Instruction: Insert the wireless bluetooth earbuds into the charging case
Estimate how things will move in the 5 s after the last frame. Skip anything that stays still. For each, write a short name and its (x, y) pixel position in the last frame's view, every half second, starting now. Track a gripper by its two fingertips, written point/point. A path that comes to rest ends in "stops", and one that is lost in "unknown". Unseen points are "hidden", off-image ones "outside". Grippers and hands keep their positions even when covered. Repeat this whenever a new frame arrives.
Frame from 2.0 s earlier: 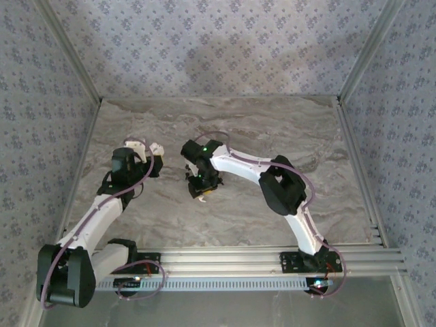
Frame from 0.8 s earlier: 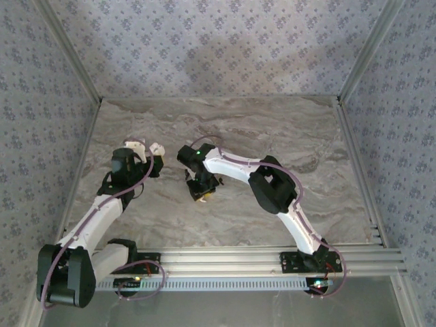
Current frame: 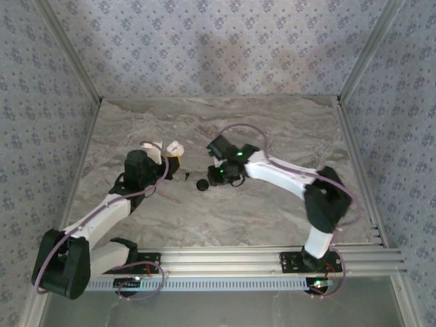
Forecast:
white charging case: (175, 149) (224, 143) (243, 140) (245, 139) (245, 137) (245, 136) (245, 136) (246, 137) (246, 139) stops
robot's left gripper: (176, 157)/(178, 157) (226, 148)/(228, 149) (243, 147)/(244, 149) (245, 145)/(246, 148) (245, 145)/(247, 147) (245, 144)/(246, 146) (244, 144)/(246, 146) (244, 145)/(246, 147) stops
robot's right gripper: (213, 181)/(218, 180) (240, 137)/(245, 137) (243, 136)/(248, 135) (242, 133)/(247, 132) (241, 134)/(246, 134) (241, 135)/(246, 135) (241, 137)/(246, 136) (242, 140)/(247, 139) (244, 143)/(250, 143) (244, 143)/(252, 142) (245, 141)/(255, 140)

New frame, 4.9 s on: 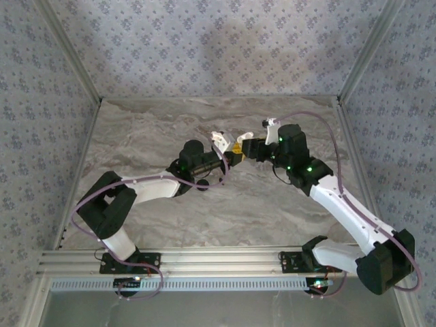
white charging case: (246, 140) (249, 149) (250, 153) (249, 153) (249, 153) (250, 152) (254, 143) (260, 148) (265, 156) (269, 163) (269, 166)
robot's left gripper: (244, 147)/(245, 150) (245, 154)/(247, 157) (246, 157)/(247, 160) (245, 157)/(246, 160) (246, 158)/(247, 161) (246, 158)/(247, 161) (247, 150)/(249, 153) (256, 151)/(258, 151) (266, 159)/(268, 158) (269, 164)/(271, 163) (267, 168)/(271, 166)
robot's right gripper: (243, 142)/(253, 141) (254, 135)/(262, 135) (247, 141)/(253, 141) (251, 146)/(256, 145) (250, 144)/(257, 144) (249, 146)/(254, 145) (269, 141)/(275, 143) (292, 152)/(299, 160) (292, 160)/(299, 168) stops

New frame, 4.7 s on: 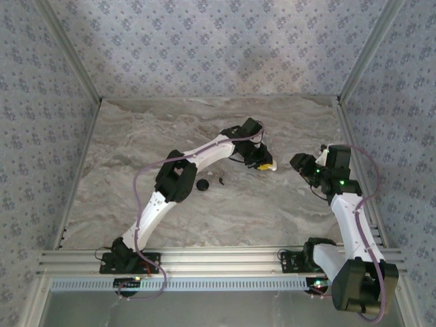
robot's left gripper: (268, 167)/(271, 166) (264, 169)/(269, 167) (254, 168)/(261, 167) (224, 168)/(232, 167) (198, 186)/(209, 182) (195, 185)/(208, 181) (195, 187)/(208, 184) (196, 188)/(208, 185) (196, 183)/(207, 181) (195, 172)/(205, 174) (205, 172)/(212, 180)
robot's right gripper: (292, 160)/(299, 168) (292, 160)/(299, 168) (293, 161)/(300, 168) (286, 162)/(294, 169) (282, 163)/(291, 170) (283, 163)/(291, 170) (283, 163)/(291, 170) (283, 163)/(291, 170) (279, 163)/(286, 170) (264, 161)/(271, 166) (246, 168)/(252, 171)

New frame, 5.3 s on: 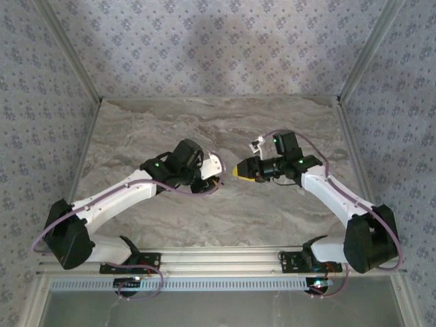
robot's left gripper: (213, 175)/(217, 185) (217, 175)/(220, 185) (219, 175)/(222, 185) (218, 174)/(222, 185) (212, 163)/(219, 179) (215, 167)/(217, 183) (219, 175)/(218, 190) (222, 182)/(221, 194) (223, 183)/(222, 191) (224, 185)/(223, 188) (229, 181)/(229, 184)
robot's right gripper: (233, 173)/(239, 176) (222, 177)/(227, 179) (218, 179)/(223, 180) (219, 179)/(222, 179) (230, 174)/(232, 174) (236, 176)/(238, 174) (233, 190)/(234, 187) (231, 189)/(231, 186) (229, 189)/(229, 186) (232, 191)/(232, 182) (238, 186)/(242, 173)

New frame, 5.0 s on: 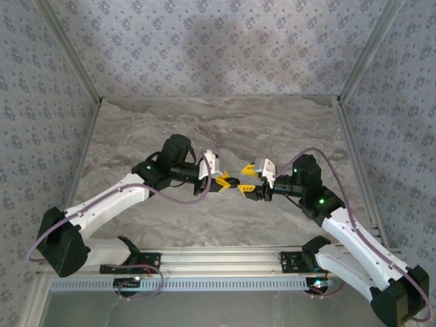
round black charging case: (232, 183) (233, 181) (233, 181) (231, 183) (229, 184) (229, 183) (230, 183) (230, 181) (228, 177) (210, 163) (187, 155)
robot's left gripper: (229, 181)/(229, 184) (230, 179)/(230, 183) (227, 178)/(226, 190) (227, 181)/(226, 191) (227, 181)/(226, 190) (227, 182)/(227, 189) (227, 183)/(226, 188) (226, 183)/(226, 187) (226, 181)/(226, 185) (208, 164)/(210, 167) (186, 158)/(189, 159)
robot's right gripper: (238, 186)/(242, 173) (236, 183)/(237, 178) (238, 181)/(239, 179) (234, 185)/(234, 183) (234, 185)/(234, 182) (233, 184)/(233, 182) (233, 185)/(233, 181) (235, 181)/(237, 170) (239, 172)/(243, 161) (240, 155)/(248, 150) (225, 163)/(234, 161)

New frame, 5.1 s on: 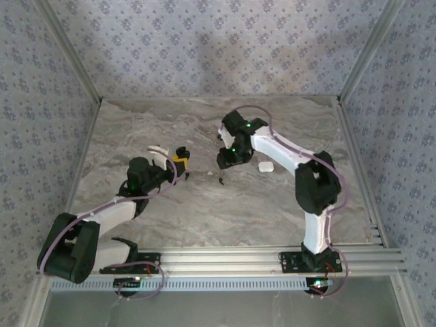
round black charging case: (183, 153) (177, 153) (177, 153) (183, 152) (188, 152) (197, 148) (207, 143) (216, 139) stops
black earbud: (221, 181) (221, 181) (221, 181) (225, 177) (228, 173) hidden hidden hidden hidden hidden hidden
robot's left gripper: (183, 158)/(185, 159) (178, 158)/(181, 159) (178, 158)/(181, 159) (178, 158)/(181, 159) (184, 158)/(186, 160) (210, 148)/(212, 150) (219, 143)/(221, 145) stops
robot's right gripper: (222, 167)/(231, 165) (218, 176)/(226, 173) (218, 179)/(225, 177) (220, 180)/(224, 178) (226, 177)/(229, 176) (237, 133)/(240, 134) (227, 127)/(230, 127) (222, 131)/(225, 131) (222, 134)/(225, 133) (224, 135)/(226, 135) (223, 137)/(230, 136)

